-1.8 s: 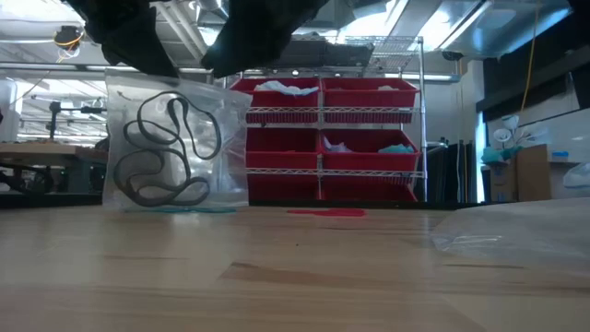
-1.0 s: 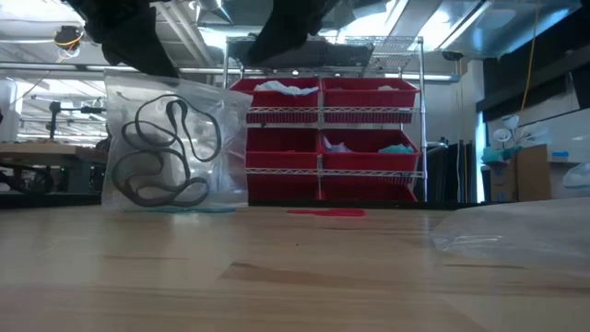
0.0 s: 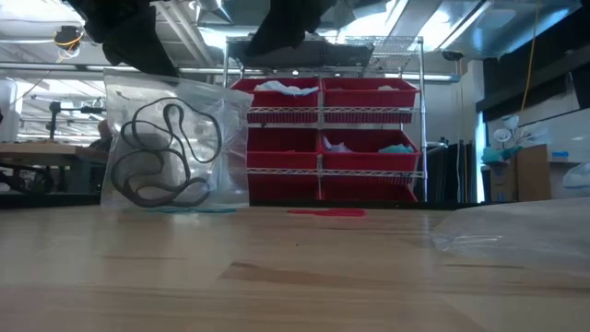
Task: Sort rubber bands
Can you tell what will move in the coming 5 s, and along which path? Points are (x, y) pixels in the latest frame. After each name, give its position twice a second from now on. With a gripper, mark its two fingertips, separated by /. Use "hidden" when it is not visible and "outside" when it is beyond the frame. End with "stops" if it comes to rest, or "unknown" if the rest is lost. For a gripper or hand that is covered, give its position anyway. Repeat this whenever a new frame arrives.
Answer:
clear bag with black rubber bands: (175, 144) (169, 142) (157, 136) (156, 135) (156, 134) (155, 135) (154, 136) (153, 138) (145, 143) (134, 146) (129, 145)
robot's left gripper: (179, 83)/(179, 83) (171, 77)/(171, 77) (159, 66)/(159, 66) (159, 65)/(159, 65) (159, 65)/(159, 65) (162, 50)/(161, 45) (217, 54)/(216, 35) (219, 74)/(219, 61) (215, 72)/(215, 70) (195, 81)/(195, 80) (201, 77)/(200, 75)
robot's right gripper: (247, 54)/(247, 54) (288, 121)/(288, 121) (274, 115)/(273, 118) (247, 78)/(246, 89) (235, 85)/(234, 88) (232, 94)/(232, 94) (218, 75)/(218, 75) (219, 77)/(219, 77) (218, 74)/(218, 74) (218, 74)/(218, 74) (213, 72)/(215, 81)

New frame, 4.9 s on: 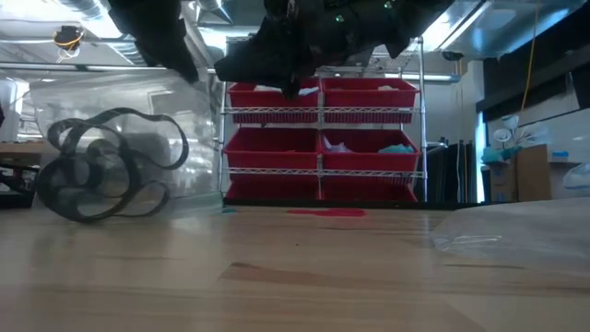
clear bag with black rubber bands: (127, 146) (134, 144) (132, 145) (117, 148) (93, 151) (105, 148) (112, 148) (96, 151) (96, 149) (110, 146) (123, 146)
robot's left gripper: (196, 80)/(196, 79) (202, 76)/(201, 74) (200, 78)/(199, 76) (192, 81)/(192, 80) (167, 90)/(167, 89) (185, 80)/(184, 79) (190, 78)/(189, 76) (180, 78)/(179, 76) (173, 81)/(171, 80) (187, 75)/(186, 74) (193, 74)/(192, 73)
robot's right gripper: (216, 71)/(218, 76) (204, 63)/(206, 70) (203, 77)/(203, 77) (208, 78)/(208, 78) (209, 82)/(209, 82) (191, 66)/(197, 78) (189, 73)/(191, 76) (189, 58)/(189, 58) (194, 75)/(194, 77) (188, 65)/(193, 77) (192, 73)/(192, 73)

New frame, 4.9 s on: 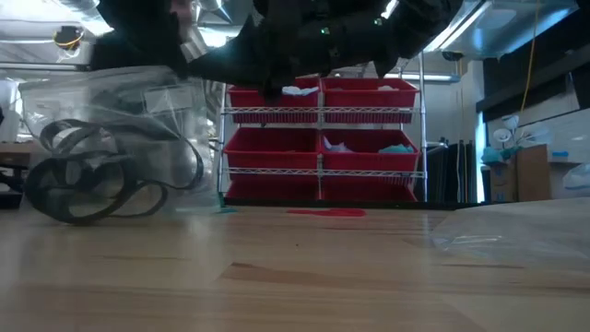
clear bag with black rubber bands: (117, 146) (146, 146) (161, 149) (154, 156) (132, 170) (105, 185) (79, 201) (53, 205) (27, 206) (20, 206) (20, 205)
robot's left gripper: (191, 74)/(190, 73) (188, 78)/(188, 76) (159, 92)/(159, 91) (115, 109)/(113, 108) (44, 114)/(41, 113) (49, 115)/(42, 114) (166, 89)/(168, 78) (65, 205)/(63, 206) (64, 138)/(57, 133) (162, 105)/(164, 99) (167, 107)/(169, 101)
robot's right gripper: (191, 72)/(191, 72) (213, 79)/(213, 79) (222, 90)/(222, 90) (225, 96)/(225, 96) (225, 97)/(225, 97) (224, 114)/(225, 114) (268, 136)/(270, 140) (273, 161)/(278, 167) (271, 156)/(276, 164) (352, 105)/(350, 114) (525, 179)/(502, 189)

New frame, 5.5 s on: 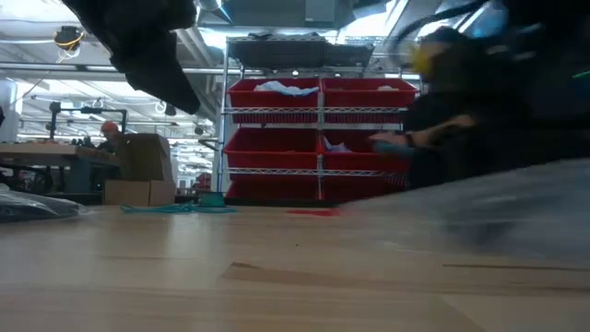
empty clear zip bag with white label: (489, 215) (290, 209) (272, 208) (261, 209) (239, 211) (225, 209) (222, 208) (221, 209) (224, 198) (233, 173) (239, 150)
robot's left gripper: (196, 111)/(198, 107) (223, 144)/(228, 141) (226, 211)/(230, 209) (244, 169)/(246, 161) (239, 205)/(244, 201) (239, 215)/(245, 206) (246, 209)/(249, 203) (248, 217)/(248, 217) (249, 180)/(249, 180) (244, 98)/(244, 98) (244, 90)/(244, 90)
robot's right gripper: (487, 250)/(459, 239) (288, 213)/(291, 211) (358, 192)/(358, 193) (332, 229)/(336, 227) (312, 228)/(317, 225) (297, 232)/(303, 230) (286, 230)/(294, 227) (284, 222)/(292, 220) (327, 138)/(330, 143) (319, 104)/(322, 114) (297, 108)/(301, 118)

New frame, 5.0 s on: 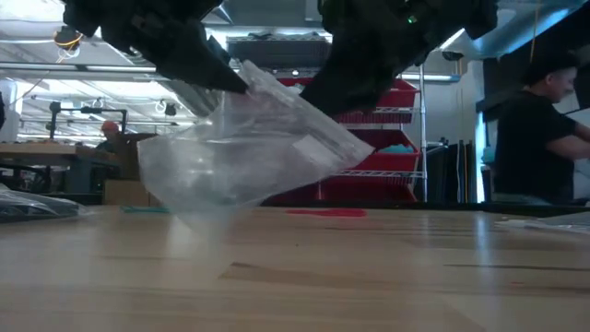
empty clear zip bag with white label: (242, 149) (237, 152) (237, 153) (245, 152) (263, 142) (257, 111) (253, 117) (251, 124) (250, 127) (249, 130) (249, 133)
robot's left gripper: (244, 90)/(244, 89) (244, 91)/(244, 91) (245, 89)/(245, 89) (252, 81)/(252, 81) (253, 70)/(252, 66) (261, 53)/(262, 37) (250, 82)/(251, 69) (221, 79)/(219, 66) (221, 52)/(218, 37) (232, 53)/(227, 37) (248, 53)/(247, 49)
robot's right gripper: (297, 108)/(301, 118) (298, 93)/(301, 106) (297, 123)/(301, 132) (296, 122)/(298, 131) (299, 133)/(299, 133) (284, 91)/(284, 91) (277, 89)/(277, 89) (282, 107)/(282, 107) (274, 107)/(275, 107) stops

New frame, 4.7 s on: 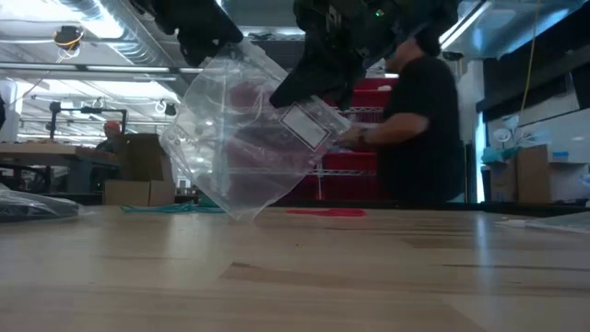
empty clear zip bag with white label: (249, 131) (248, 134) (245, 135) (248, 135) (260, 134) (261, 136) (259, 138) (271, 136) stops
robot's left gripper: (244, 55)/(240, 39) (250, 50)/(249, 50) (248, 53)/(248, 53) (250, 52)/(250, 52) (250, 53)/(250, 53) (243, 63)/(243, 63) (239, 68)/(239, 68) (240, 67)/(240, 67) (239, 63)/(239, 63) stops
robot's right gripper: (273, 105)/(273, 105) (273, 104)/(273, 104) (272, 55)/(276, 67) (249, 54)/(253, 65) (258, 70)/(258, 71) (299, 96)/(299, 97) (326, 119)/(325, 120) (330, 107)/(330, 109) (294, 61)/(297, 70) (290, 71)/(292, 80) (292, 92)/(294, 98)

